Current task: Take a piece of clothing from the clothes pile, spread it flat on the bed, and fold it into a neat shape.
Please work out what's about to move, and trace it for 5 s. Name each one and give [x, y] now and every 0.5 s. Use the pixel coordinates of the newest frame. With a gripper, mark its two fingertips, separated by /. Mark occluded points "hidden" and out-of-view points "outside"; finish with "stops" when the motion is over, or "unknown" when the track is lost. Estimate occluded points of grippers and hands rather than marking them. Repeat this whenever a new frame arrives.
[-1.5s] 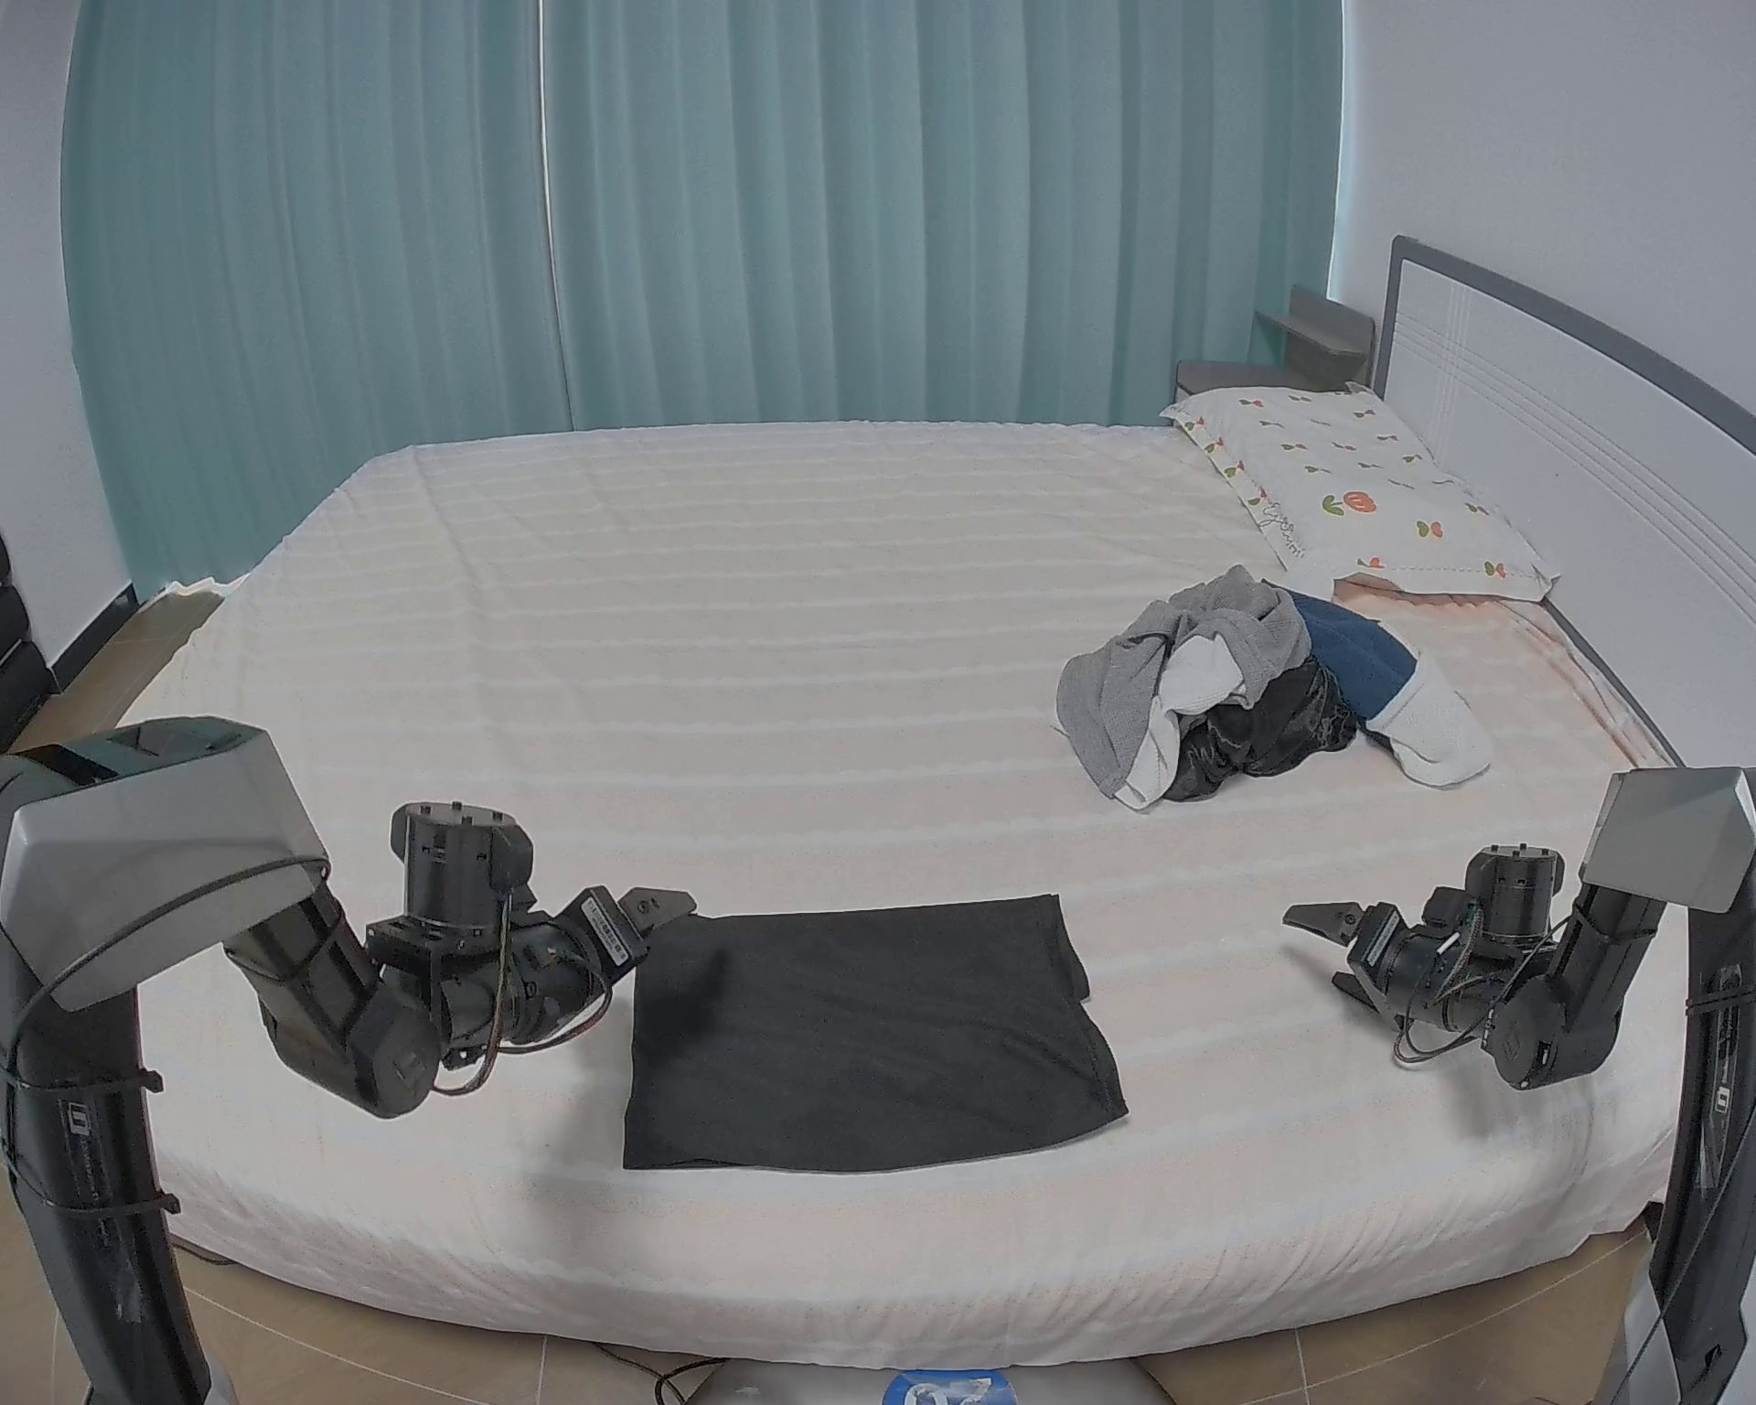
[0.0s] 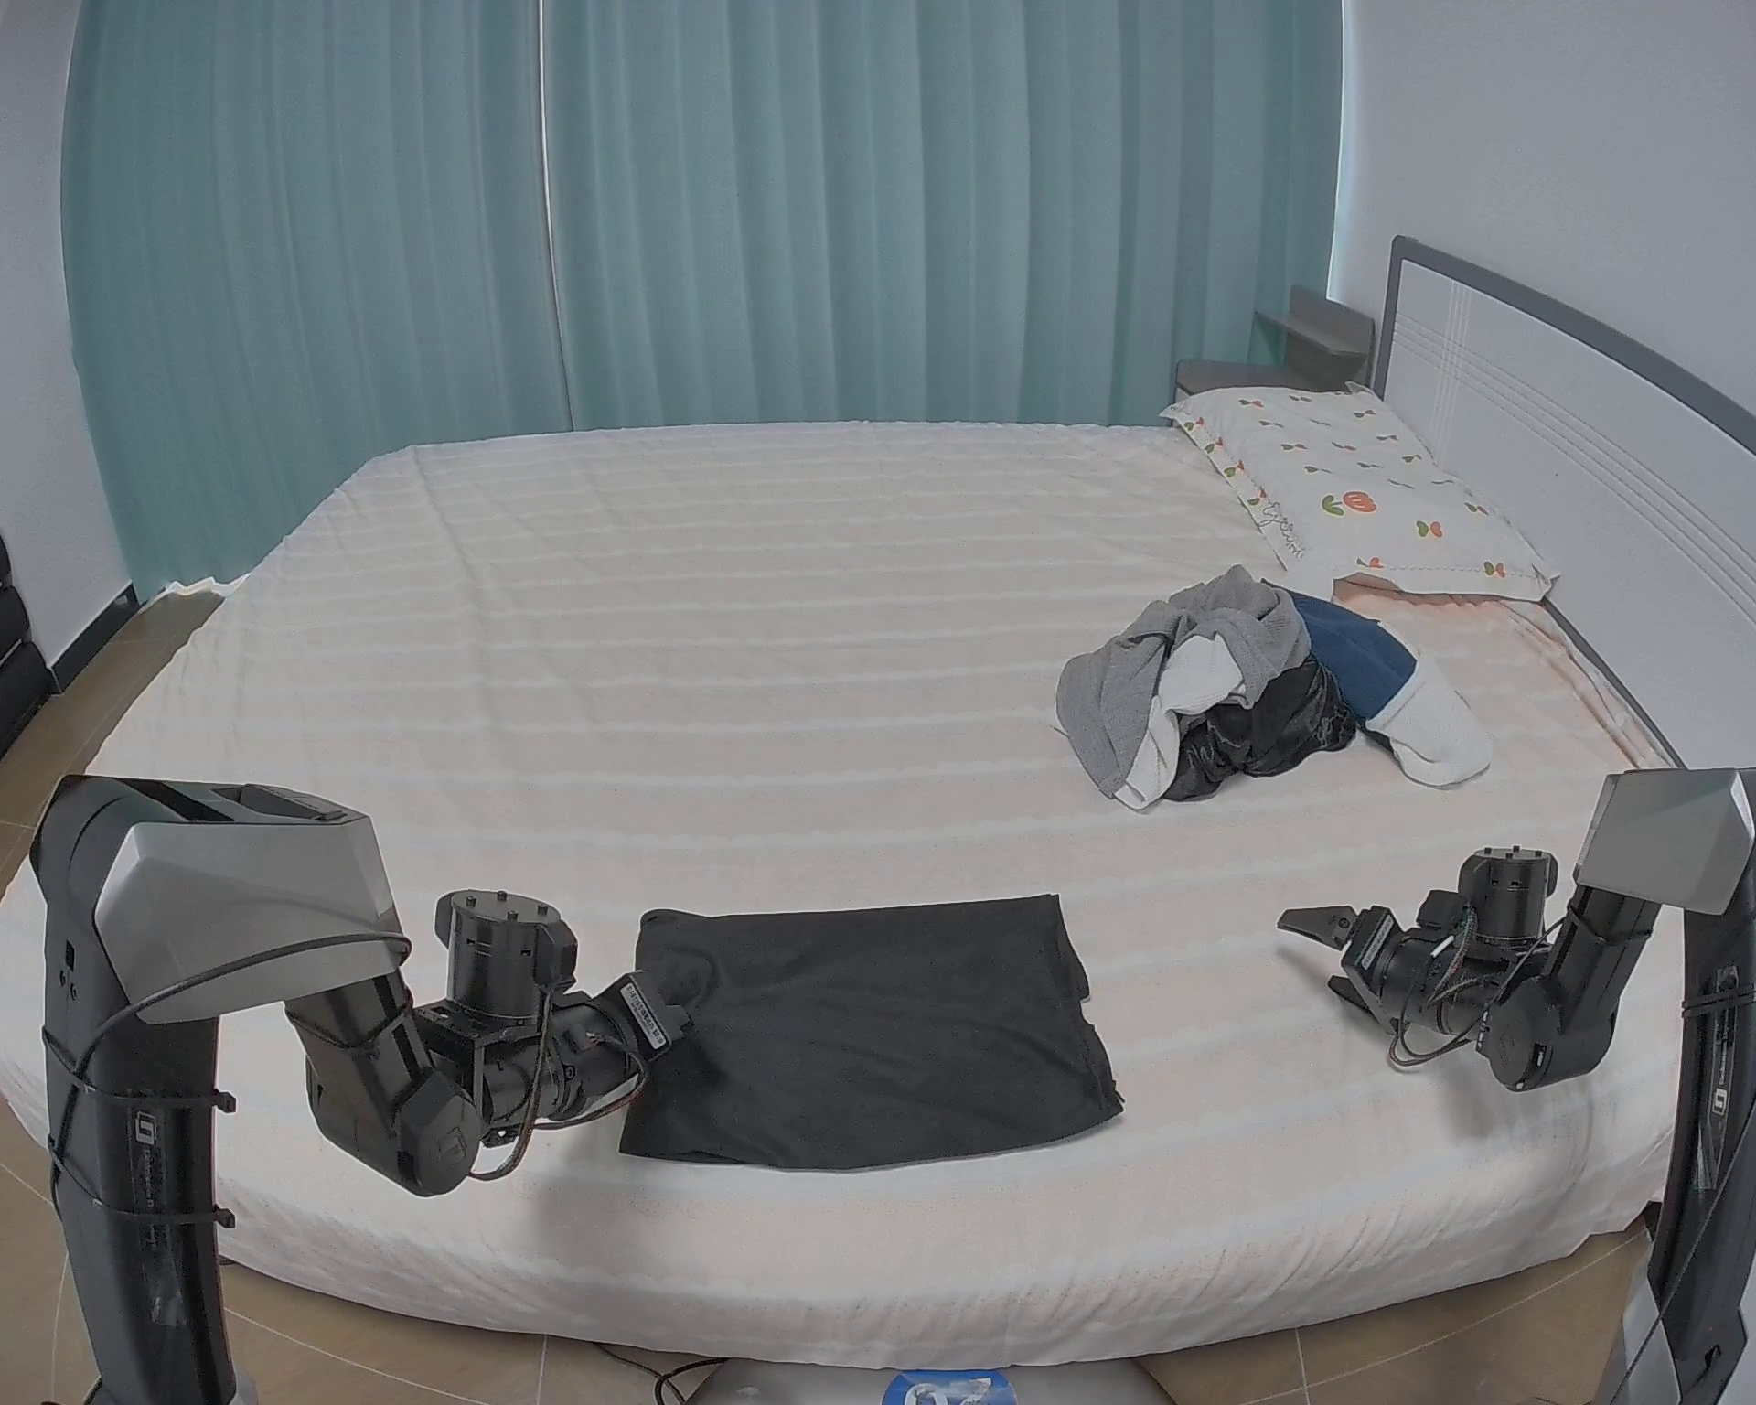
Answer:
robot's left gripper: [678, 1017]/[684, 1012] [669, 1012]/[674, 1007] [647, 1009]/[653, 1005] [620, 1001]/[625, 996] [608, 994]/[614, 989] [604, 991]/[610, 986] [606, 1006]/[620, 994] [575, 1049]/[651, 971] [514, 994]/[580, 908] [414, 890]/[493, 818] [256, 844]/[352, 807]
robot's right gripper: [1284, 913]/[1331, 977] [1283, 916]/[1330, 979] [1283, 919]/[1331, 981] [1280, 920]/[1328, 982] [1279, 920]/[1328, 982] [1280, 920]/[1328, 982] [1279, 920]/[1327, 982] [1283, 914]/[1329, 978] [1335, 871]/[1377, 949] [1450, 807]/[1494, 879] [1615, 949]/[1652, 951]

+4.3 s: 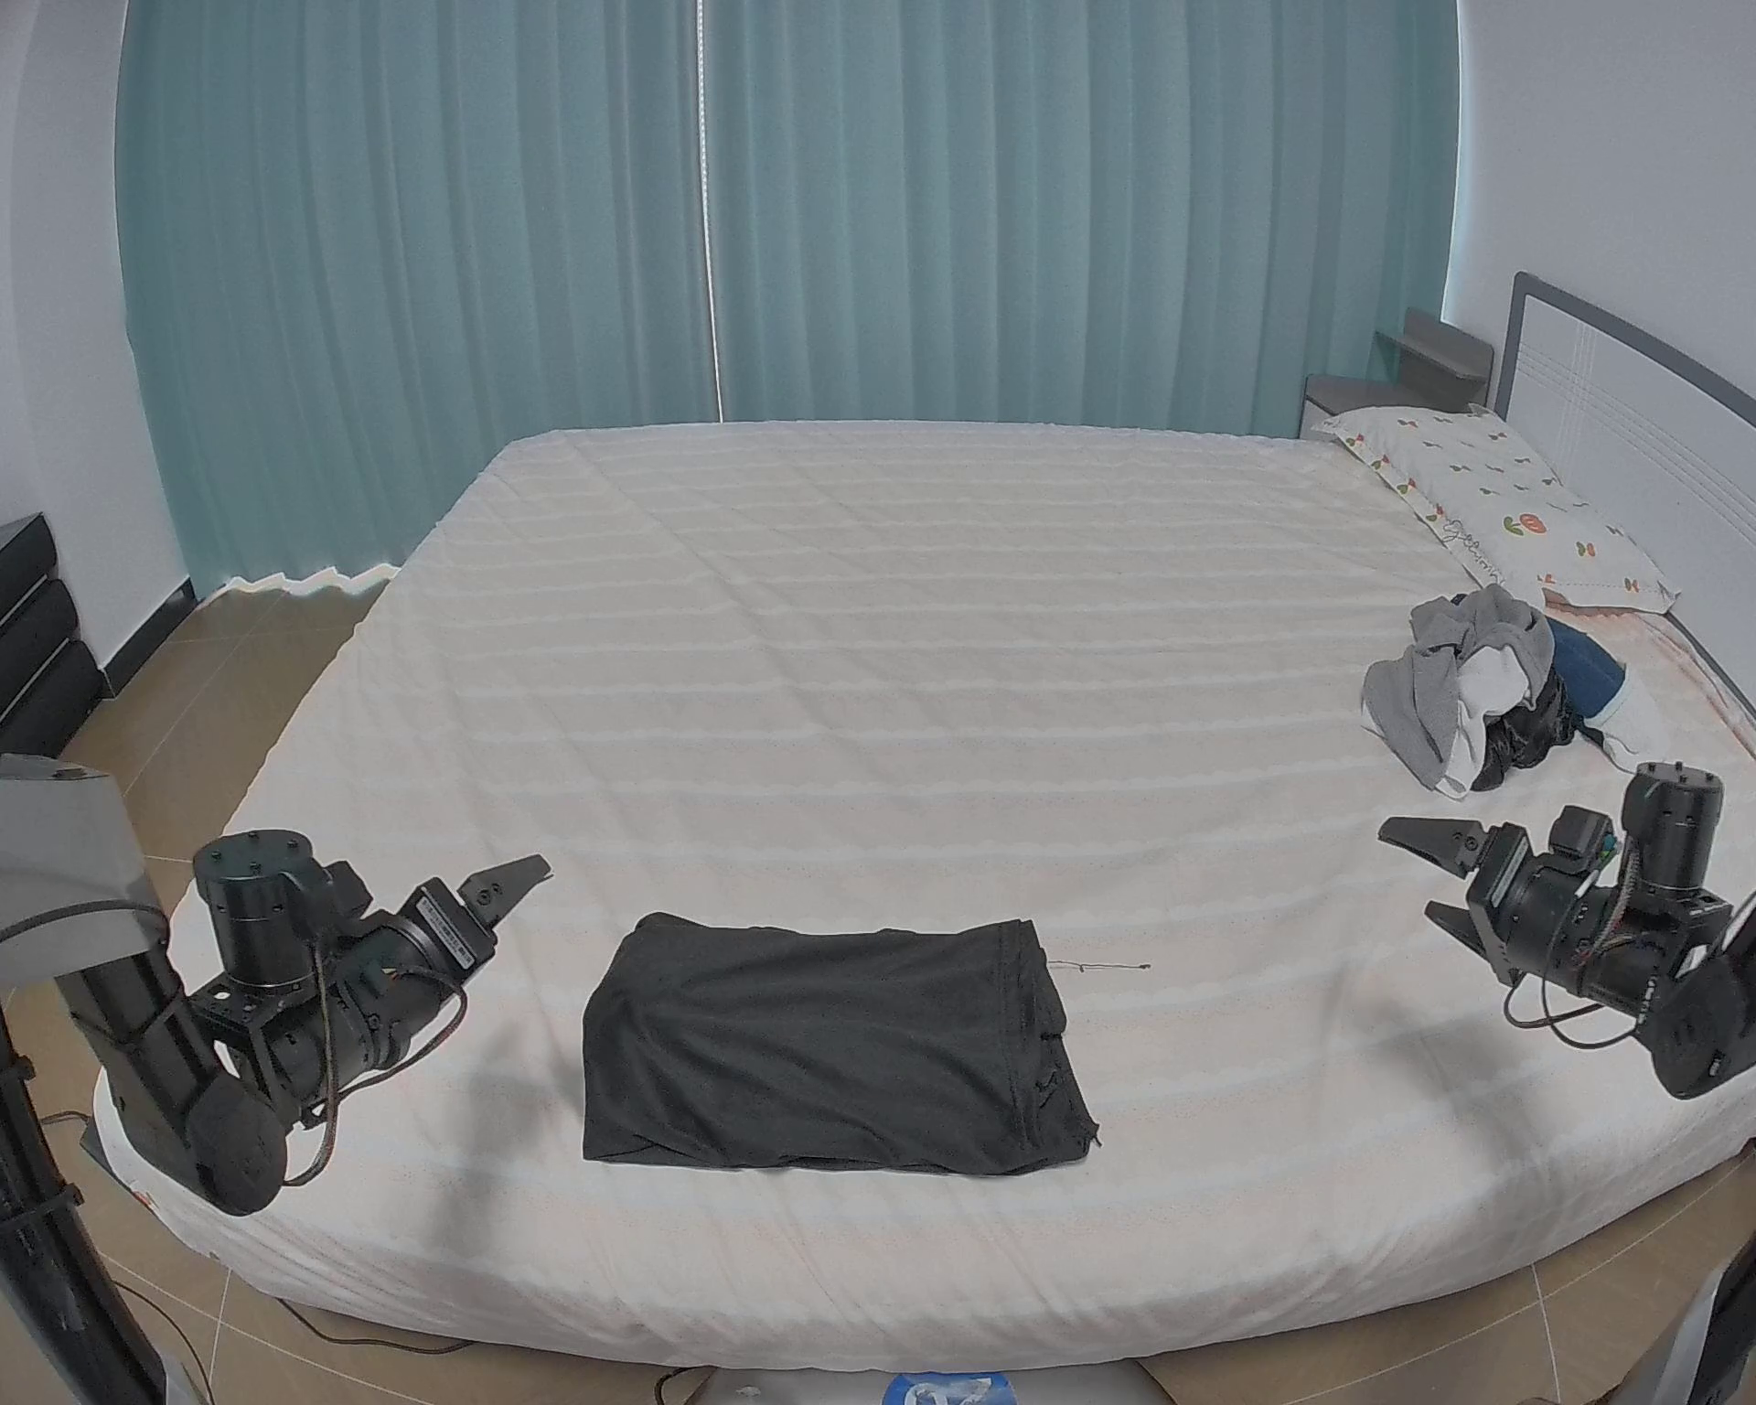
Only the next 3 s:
robot's left gripper: [464, 936]/[537, 859] [328, 842]/[417, 788] [165, 925]/[266, 931] [102, 1153]/[228, 1219] [101, 1163]/[228, 1253] [70, 1161]/[189, 1221] [93, 1172]/[219, 1247]
robot's right gripper: [1396, 816]/[1438, 896] [1548, 863]/[1591, 902] [1668, 1073]/[1711, 1019] [1656, 1169]/[1750, 1105] [1649, 1186]/[1741, 1123] stops

